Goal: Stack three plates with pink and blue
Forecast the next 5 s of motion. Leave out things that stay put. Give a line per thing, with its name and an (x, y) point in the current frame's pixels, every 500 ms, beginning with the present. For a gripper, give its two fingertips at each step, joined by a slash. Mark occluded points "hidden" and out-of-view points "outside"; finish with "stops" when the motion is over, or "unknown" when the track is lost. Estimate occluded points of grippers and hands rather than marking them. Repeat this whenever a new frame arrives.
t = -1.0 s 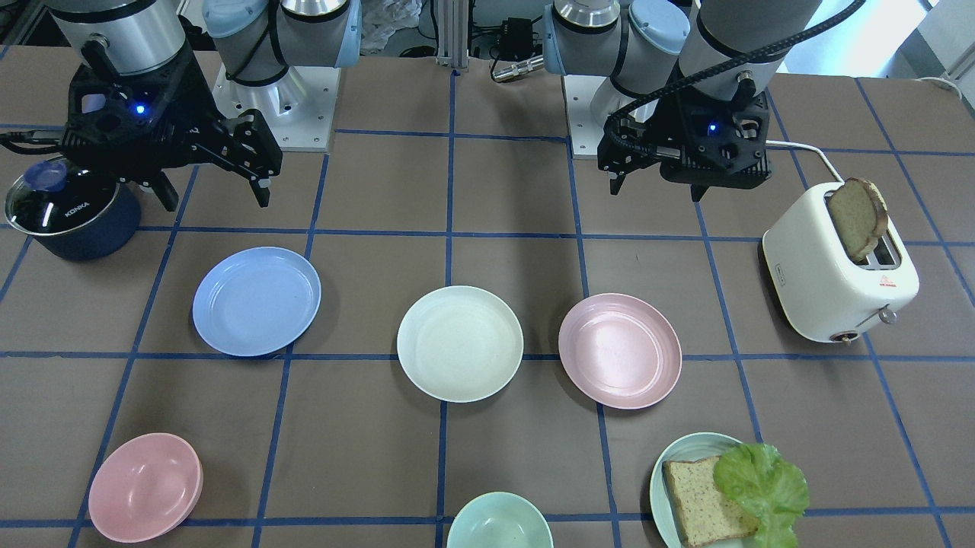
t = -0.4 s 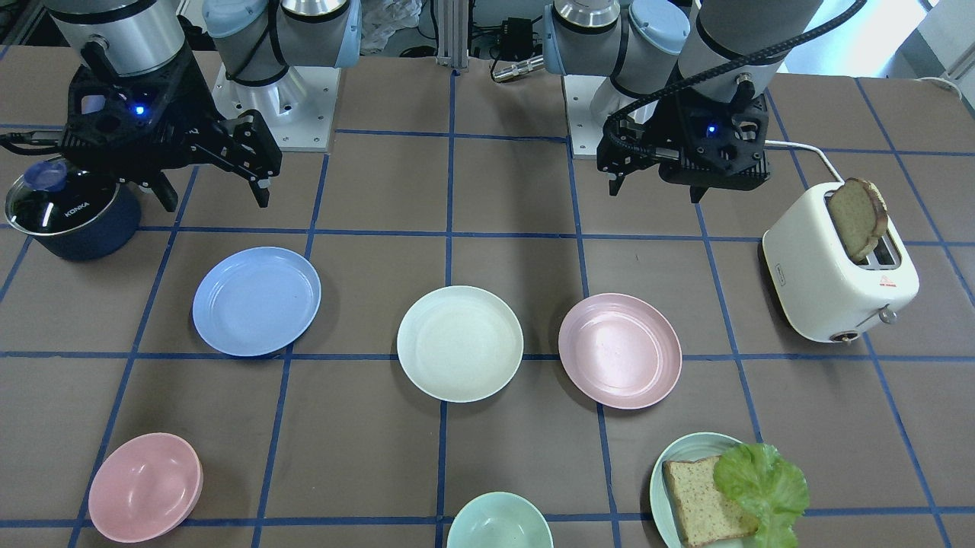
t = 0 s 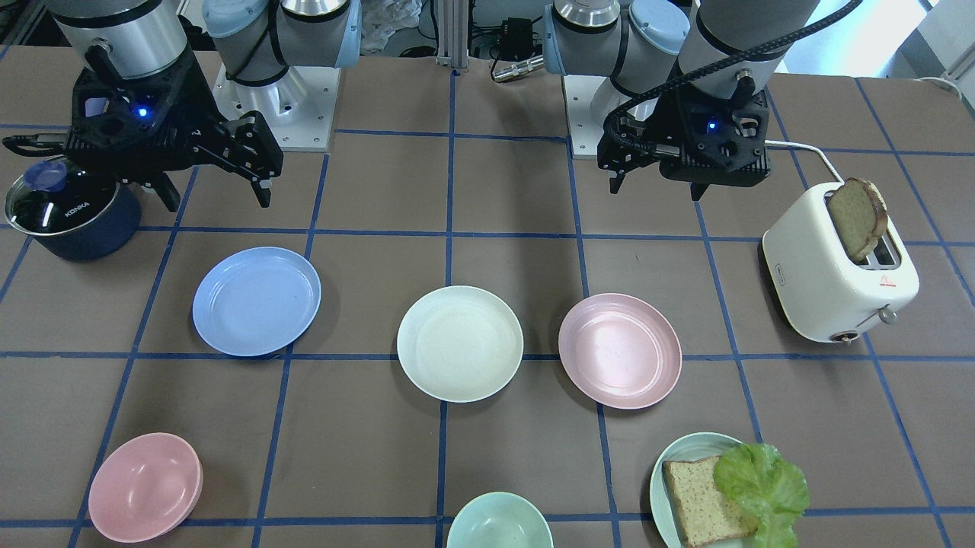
blue plate: (257, 301) (257, 301) (257, 301) (257, 301) (257, 301) (257, 301) (257, 301) (253, 308) (247, 316) (234, 324) (241, 331)
pink plate: (620, 350) (620, 350) (620, 350) (620, 350) (622, 350) (625, 350) (628, 350) (585, 343) (523, 334) (486, 330) (468, 331)
robot's left gripper: (689, 197)/(615, 191) (687, 199)/(614, 192) (679, 223)/(608, 218) (630, 303)/(570, 298) (592, 325)/(540, 318) (571, 330)/(543, 326) (566, 336)/(564, 336) (547, 346)/(544, 346) (461, 329)/(458, 329) (414, 325)/(411, 325) (406, 329)/(395, 329)
robot's right gripper: (265, 204)/(182, 207) (265, 208)/(184, 211) (251, 247)/(175, 248) (204, 295)/(143, 290) (208, 301)/(153, 301) (218, 298)/(167, 298) (217, 298)/(183, 298) (201, 303)/(199, 303) (190, 309)/(188, 309) (167, 316)/(165, 316) (159, 322)/(157, 322)

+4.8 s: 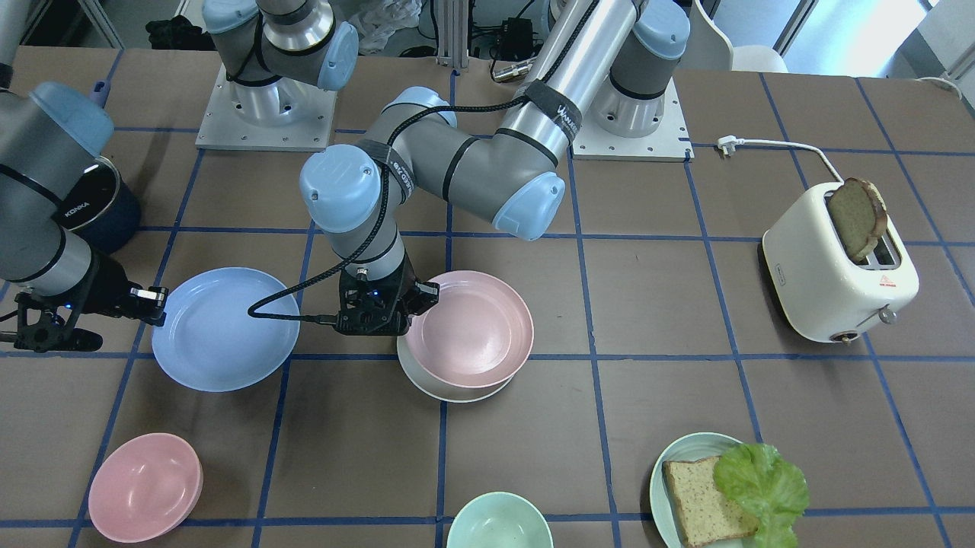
blue plate: (226, 329) (262, 333) (298, 337) (347, 337) (401, 335) (451, 335) (461, 336) stops
robot's left gripper: (405, 325)/(402, 325) (419, 331)/(382, 330) (503, 318)/(437, 313) (583, 245)/(512, 244) (626, 199)/(552, 199) (631, 196)/(559, 196) stops
robot's right gripper: (161, 321)/(159, 321) (157, 324)/(155, 324) (207, 325)/(205, 324) (302, 314)/(300, 314) (379, 310)/(377, 309) (403, 310)/(401, 310) (404, 325)/(373, 317) (342, 337)/(281, 329) (271, 273)/(199, 274) (249, 224)/(170, 225) (250, 214)/(168, 214)

